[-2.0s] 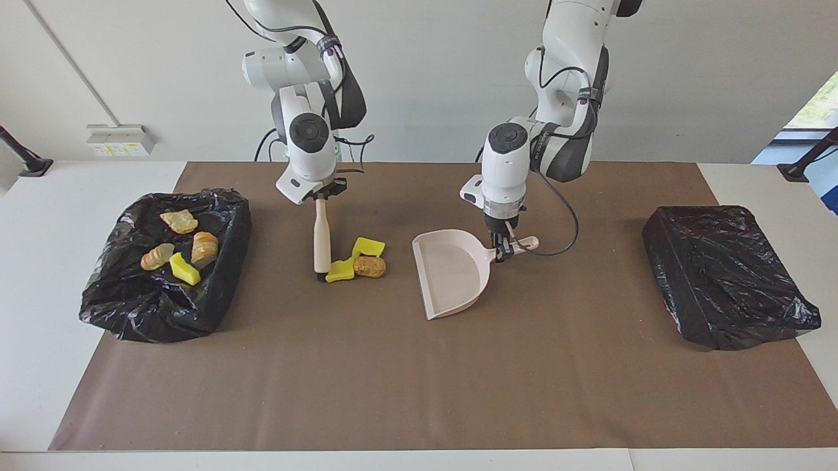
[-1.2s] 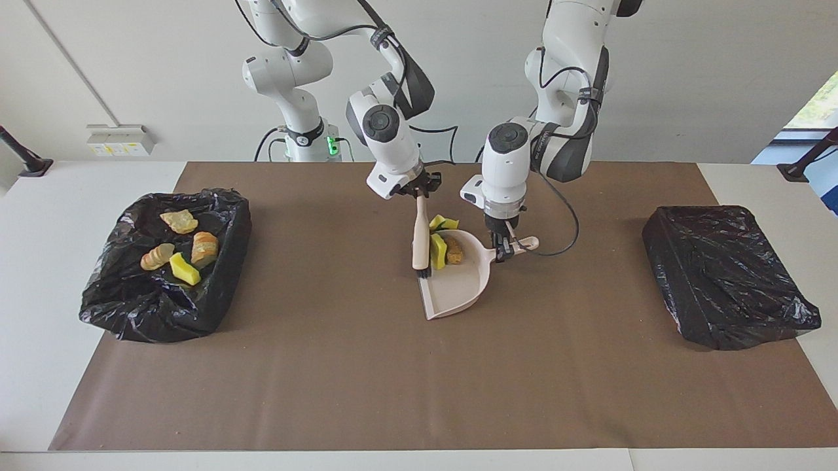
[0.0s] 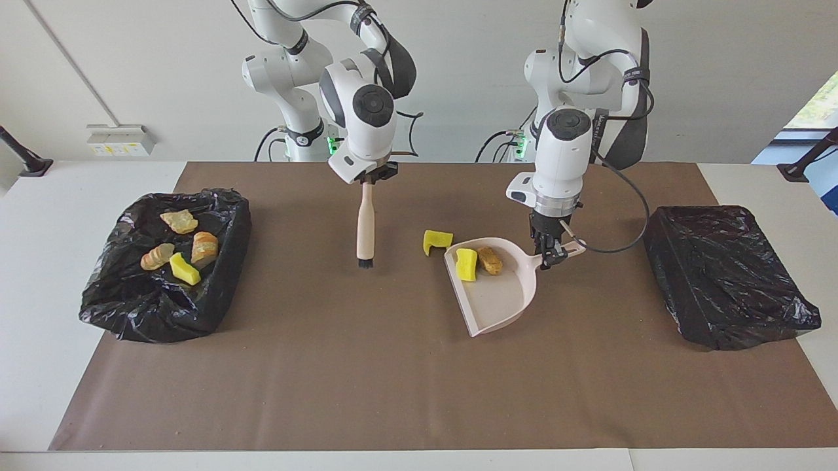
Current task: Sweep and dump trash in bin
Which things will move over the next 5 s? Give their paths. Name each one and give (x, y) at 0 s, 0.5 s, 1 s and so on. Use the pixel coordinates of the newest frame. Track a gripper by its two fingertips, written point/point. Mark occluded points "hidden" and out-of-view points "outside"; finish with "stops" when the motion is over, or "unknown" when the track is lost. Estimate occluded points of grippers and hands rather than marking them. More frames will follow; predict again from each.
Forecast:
beige hand brush: (365, 222) (393, 208) (415, 214) (450, 219) (473, 219) (466, 217) (459, 213) (433, 197) (406, 194) (412, 192) (414, 191)
pink dustpan: (499, 281) (521, 268) (512, 259) (507, 257) (507, 256) (507, 257) (509, 258) (549, 270) (647, 275) (761, 254) (789, 250)
yellow sponge piece: (466, 264) (489, 253) (483, 244) (482, 239) (498, 242) (496, 242) (497, 242) (531, 252) (621, 255) (725, 237) (751, 234)
yellow sponge piece: (437, 241) (437, 241) (438, 241) (463, 245) (488, 247) (485, 245) (482, 242) (509, 250) (596, 258) (697, 242) (723, 241)
brown bread roll: (490, 260) (511, 247) (504, 238) (500, 236) (513, 238) (514, 238) (517, 240) (555, 250) (644, 250) (747, 229) (777, 223)
robot's left gripper: (539, 259)/(545, 269) (561, 240)/(567, 250) (551, 237)/(557, 246) (544, 235)/(549, 244) (544, 235)/(549, 244) (545, 235)/(550, 244) (549, 239)/(554, 248) (587, 246)/(594, 255) (683, 237)/(695, 246) (783, 209)/(800, 216) (826, 202)/outside
robot's right gripper: (362, 182)/(372, 182) (395, 170)/(404, 170) (414, 178)/(423, 178) (455, 185)/(464, 184) (487, 183)/(496, 183) (459, 179)/(468, 178) (443, 172)/(452, 170) (419, 160)/(428, 158) (407, 160)/(416, 161) (412, 165)/(420, 165) (407, 162)/(429, 162)

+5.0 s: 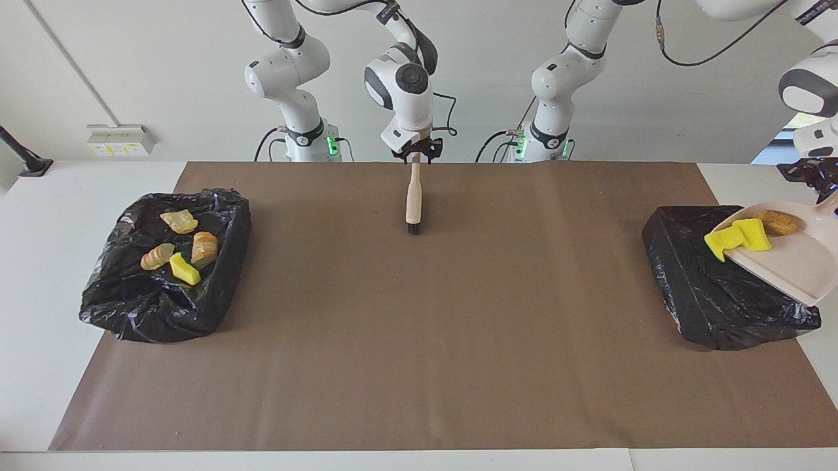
pink dustpan: (790, 250) (799, 250) (812, 244) (816, 235) (811, 229) (793, 234) (662, 265) (594, 281) (501, 296) (442, 300) (417, 302)
yellow sponge piece: (752, 234) (753, 237) (750, 243) (748, 248) (753, 261) (756, 268) stops
brown bread roll: (778, 222) (775, 227) (774, 233) (749, 264) (729, 301) (728, 309) stops
robot's left gripper: (827, 202)/outside outside outside outside outside (793, 195)/(809, 203) (669, 219)/(684, 225) (557, 239)/(571, 243) (469, 252)/(482, 255) (432, 254)/(445, 256) (407, 262)/(420, 264)
robot's right gripper: (407, 162)/(430, 162) (394, 167)/(427, 167) (353, 175)/(391, 176) (293, 190)/(335, 190) (221, 157)/(266, 160) (159, 126)/(205, 130) (166, 119)/(213, 122) stops

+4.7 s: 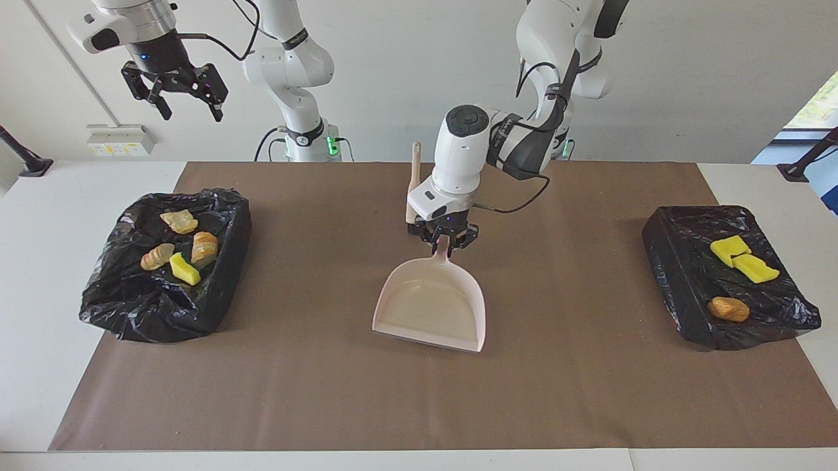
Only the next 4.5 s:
pink dustpan: (431, 300) (411, 304) stops
robot's left gripper: (427, 257)/(439, 259) (404, 262)/(417, 263) (404, 268)/(438, 269) (478, 261)/(520, 262) (576, 206)/(625, 212) (641, 152)/(694, 159) (648, 144)/(700, 152) (649, 140)/(701, 149) (645, 137)/(696, 143) (644, 134)/(694, 140)

